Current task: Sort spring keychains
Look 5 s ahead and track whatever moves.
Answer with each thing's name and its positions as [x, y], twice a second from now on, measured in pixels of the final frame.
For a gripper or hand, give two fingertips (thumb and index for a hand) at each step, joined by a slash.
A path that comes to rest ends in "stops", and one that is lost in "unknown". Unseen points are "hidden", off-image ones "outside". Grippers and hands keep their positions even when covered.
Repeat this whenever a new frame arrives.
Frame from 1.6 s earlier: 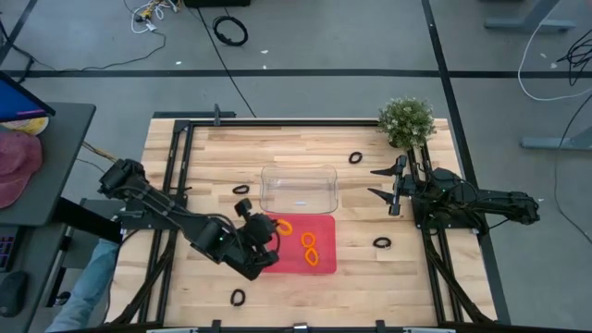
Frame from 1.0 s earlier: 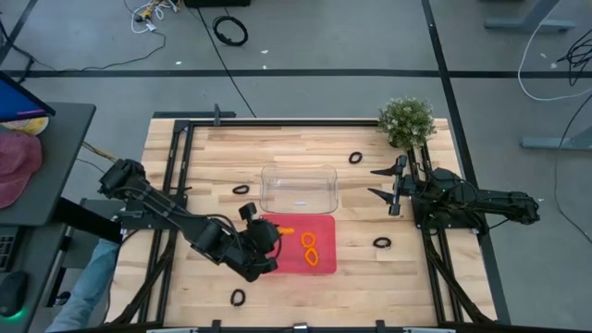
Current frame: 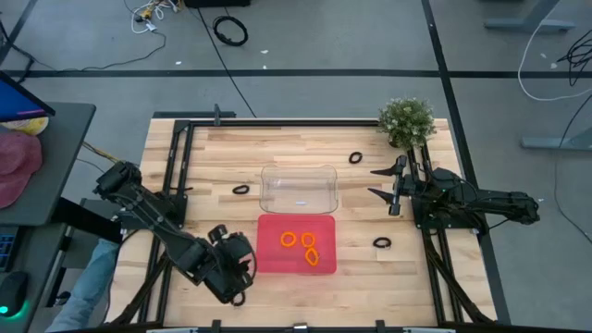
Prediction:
orange spring keychain: hidden hidden hidden hidden [225, 250] hidden [276, 225] [281, 222] [287, 224] [293, 235] [301, 239]
robot's left gripper: [245, 250]/[250, 261] [225, 256]/[231, 264] [221, 249]/[229, 256] [213, 252]/[221, 257] [218, 252]/[224, 256] [226, 239]/[227, 239] [262, 222]/[263, 224] [285, 219]/[286, 221] [288, 222]/[289, 225] [288, 230]/[290, 239] [279, 255]/[280, 268]

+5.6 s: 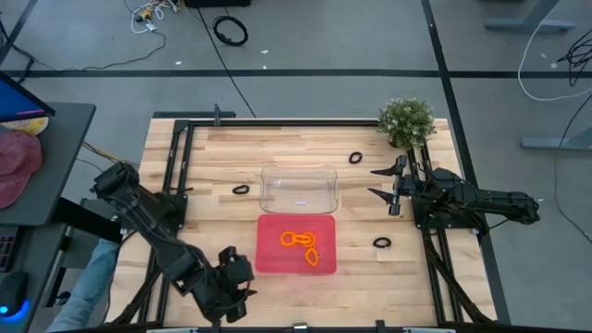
black spring keychain: hidden hidden hidden hidden hidden [286, 288] [288, 269] [292, 237] [296, 205] [294, 185] hidden
robot's left gripper: [254, 280]/[256, 292] [245, 289]/[249, 300] [237, 286]/[243, 295] [235, 287]/[242, 295] [242, 288]/[242, 288] [268, 293]/[268, 293] [293, 266]/[293, 266] [303, 235]/[303, 235] [295, 200]/[295, 200] [292, 179]/[293, 180] [293, 179]/[298, 189]

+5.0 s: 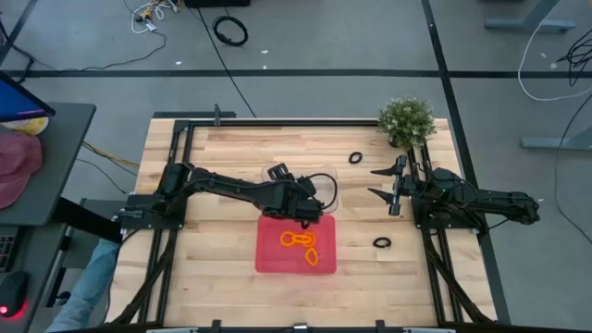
black spring keychain: hidden hidden hidden [240, 190] hidden [246, 184] [263, 177] [281, 180] [280, 185] [280, 191] [279, 194]
robot's left gripper: [293, 179]/[298, 189] [269, 175]/[277, 185] [236, 167]/[247, 175] [239, 183]/[248, 189] [234, 187]/[243, 192] [246, 185]/[247, 186] [257, 174]/[258, 175] [279, 176]/[283, 181] [277, 166]/[288, 182] [275, 166]/[285, 183] [262, 166]/[268, 185]

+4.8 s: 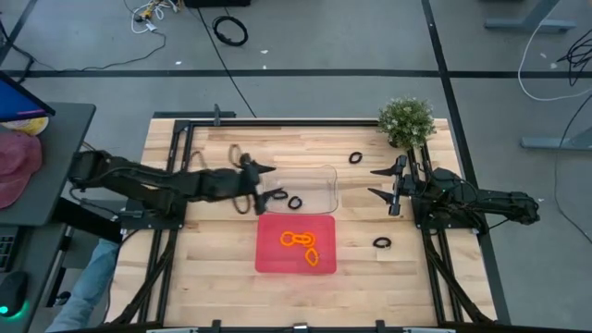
human hand: outside outside outside outside outside outside outside outside [0, 316]/[2, 300] [0, 303]/[2, 285] [0, 302]/[3, 283]
robot's left gripper: [276, 170]/[282, 189] [244, 166]/[249, 185] [219, 163]/[221, 183] [220, 165]/[223, 183] [230, 185]/[230, 205] [230, 180]/[231, 200] stops
robot's right gripper: [368, 188]/[371, 172] [368, 188]/[371, 172] [368, 188]/[371, 172] [368, 188]/[371, 172] [368, 188]/[371, 172] [368, 188]/[371, 172] [371, 184]/[375, 167] [396, 169]/[400, 152] [475, 154]/[471, 135] [470, 135]/[466, 115] [408, 171]/[404, 153]

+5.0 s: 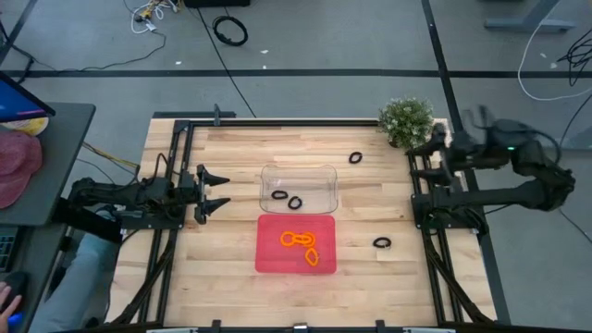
black spring keychain: [382, 242] [382, 242] [382, 242] [382, 242] [382, 242] [376, 236] [354, 217] [331, 205] [315, 201] stops
robot's right gripper: [408, 171]/[404, 153] [397, 200]/[395, 185] [389, 233]/[389, 217] [389, 245]/[388, 230] [387, 248]/[385, 234] [387, 236]/[387, 234] [363, 221]/[363, 219] [331, 190]/[331, 188] [320, 184]/[320, 175] [322, 179]/[327, 156] [342, 157]/[352, 142]

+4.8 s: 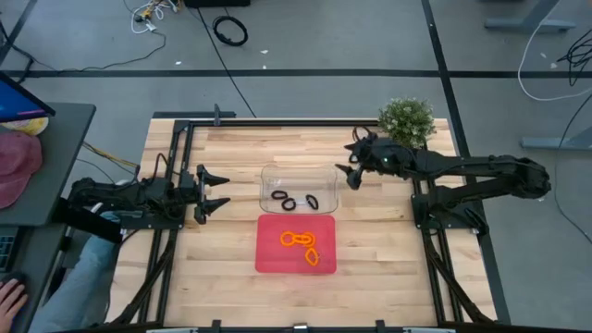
black spring keychain: [355, 157] [355, 157] [352, 155] [336, 145] [326, 167] [323, 175] [323, 196] [323, 204] stops
robot's right gripper: [335, 165]/[344, 148] [349, 153]/[360, 141] [352, 162]/[359, 155] [342, 145]/[342, 145] [334, 165]/[334, 165] [331, 173]/[331, 172] [332, 183]/[330, 164] [331, 182]/[329, 163] [331, 186]/[328, 172] stops

